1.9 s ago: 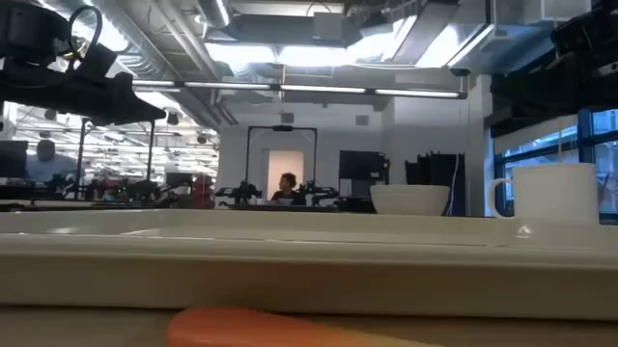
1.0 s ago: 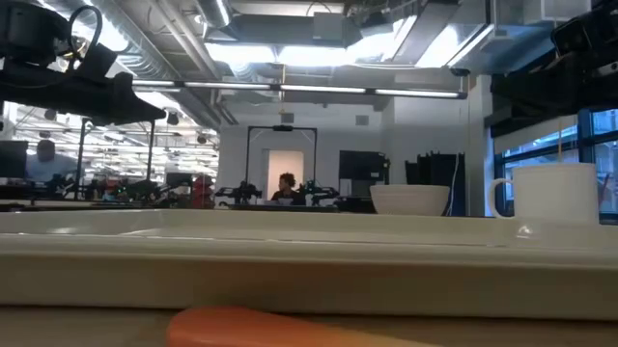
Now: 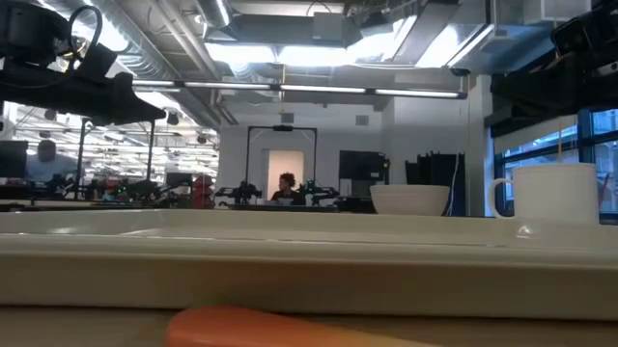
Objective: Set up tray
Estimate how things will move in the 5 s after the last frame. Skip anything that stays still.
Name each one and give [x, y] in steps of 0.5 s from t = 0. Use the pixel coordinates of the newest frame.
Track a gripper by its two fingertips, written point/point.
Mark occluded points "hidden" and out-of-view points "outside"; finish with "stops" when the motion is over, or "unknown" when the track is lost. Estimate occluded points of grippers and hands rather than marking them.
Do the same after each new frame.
right gripper: [491, 84]/[491, 90] [491, 84]/[491, 90] [491, 84]/[491, 90] [491, 84]/[491, 90] [491, 81]/[491, 88] [491, 67]/[485, 80] [490, 51]/[479, 71] [507, 80]/[509, 100] [540, 135]/[561, 151] [553, 158]/[575, 169] [558, 178]/[575, 185]

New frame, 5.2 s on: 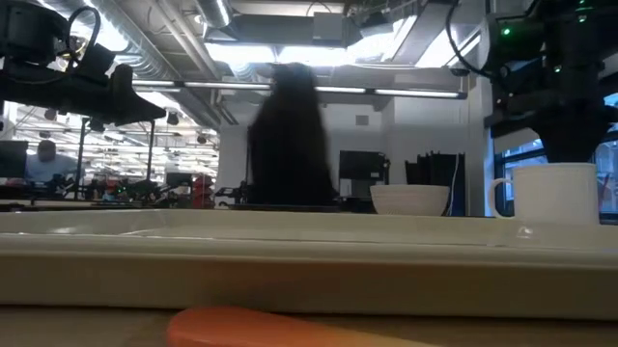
white mug: [550, 199] [543, 199] [518, 186] [480, 151] [475, 169] [478, 189] [479, 193] stops
left gripper: [166, 113]/[165, 116] [166, 113]/[165, 116] [166, 113]/[165, 116] [166, 113]/[165, 116] [166, 113]/[165, 116] [166, 113]/[165, 116] [166, 113]/[165, 116] [166, 113]/[165, 116] [166, 111]/[165, 113] [165, 107]/[164, 110] [167, 85]/[166, 89]
right gripper: [560, 187]/[574, 193] [556, 184]/[561, 188] [530, 165]/[534, 168] [495, 130]/[499, 133] [486, 148]/[490, 151] [486, 167]/[490, 169] [486, 170]/[491, 173] [471, 152]/[477, 155] [468, 130]/[473, 135] [477, 111]/[484, 121] [470, 99]/[474, 109]

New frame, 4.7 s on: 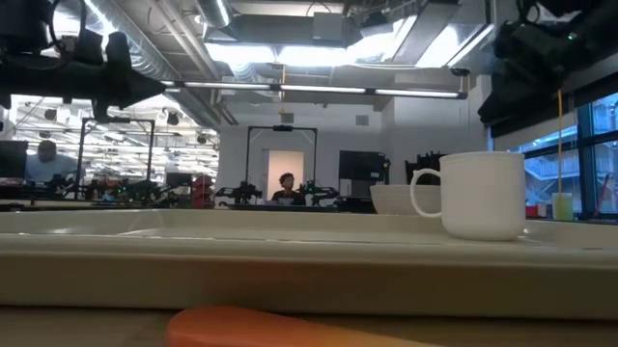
dark green plate: [286, 211] [286, 211] [286, 211] [286, 211] [286, 211] [286, 211] [286, 211] [296, 165] [331, 90] [394, 97] [448, 150]
left gripper: [166, 86]/[165, 90] [167, 85]/[166, 89] [170, 42]/[171, 58] [220, 101]/[212, 111] [250, 154]/[239, 161] [257, 190]/[246, 198] [255, 204]/[248, 211] [262, 169]/[257, 176] [280, 104]/[275, 115] [327, 120]/[321, 134] [367, 177]/[360, 192]
right gripper: [478, 113]/[484, 122] [465, 91]/[467, 99] [465, 93]/[467, 101] [462, 85]/[464, 95] [462, 87]/[464, 96] [463, 90]/[465, 99] [463, 92]/[467, 101] [466, 96]/[469, 105] [467, 98]/[469, 107] [468, 100]/[470, 109] [470, 104]/[472, 113]

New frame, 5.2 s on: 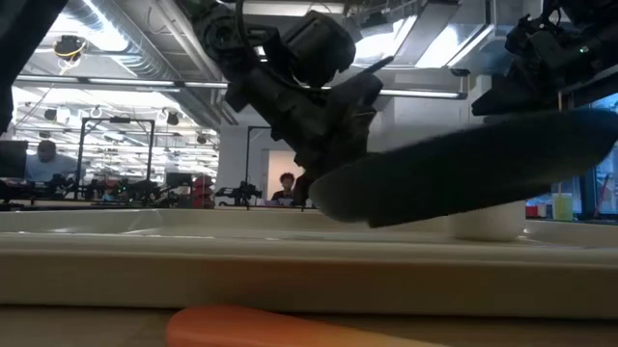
dark green plate: [465, 168] [470, 223] stops
left gripper: [377, 196]/[370, 210] [397, 211]/[375, 227] [396, 154]/[383, 168] [390, 120]/[383, 132] [379, 120]/[371, 131] [368, 120]/[359, 130] [331, 112]/[323, 120] [277, 97]/[270, 104] [233, 96]/[227, 103] [216, 109]/[210, 117] [215, 112]/[210, 120]
right gripper: [471, 106]/[473, 115] [471, 106]/[473, 115] [471, 106]/[473, 115] [471, 105]/[473, 114] [470, 102]/[472, 113] [469, 99]/[471, 111] [468, 98]/[470, 109] [467, 99]/[469, 107] [459, 106]/[461, 111] [441, 128]/[448, 132] [430, 154]/[443, 157]

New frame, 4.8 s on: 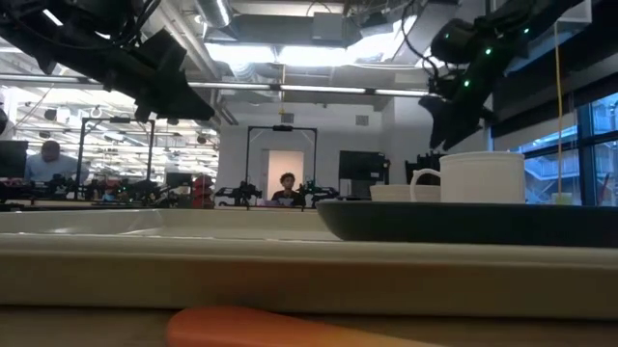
white ribbed bowl: [409, 203] [409, 202] [409, 200] [403, 171] [420, 97] [459, 79] [464, 147] [465, 160] [466, 163] stops
left gripper: [215, 112]/[210, 120] [215, 112]/[210, 120] [215, 113]/[210, 120] [215, 113]/[210, 120] [215, 113]/[210, 120] [215, 113]/[210, 120] [215, 113]/[210, 120] [215, 113]/[210, 120] [215, 112]/[210, 120] [216, 112]/[210, 120] [212, 125]/[203, 134]
right gripper: [431, 147]/[445, 150] [430, 164]/[440, 167] [428, 181]/[435, 184] [422, 161]/[427, 164] [433, 75]/[439, 78] [461, 47]/[469, 50] [458, 128]/[468, 131] [455, 143]/[467, 147] [447, 122]/[456, 126] [455, 99]/[460, 104] [472, 88]/[476, 93]

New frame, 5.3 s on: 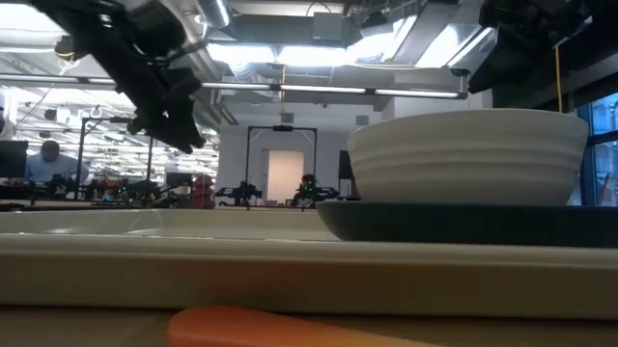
teal cloth napkin: hidden hidden hidden hidden [185, 198] [220, 133] [231, 81] [230, 58] [241, 60] [245, 71] [232, 89]
left gripper: [204, 146]/[190, 153] [195, 181]/[180, 185] [188, 216]/[170, 219] [183, 218]/[178, 220] [209, 175]/[205, 178] [233, 74]/[229, 78] outside outside outside outside outside
right gripper: [468, 88]/[472, 93] [465, 95]/[469, 101] [463, 99]/[467, 106] stops

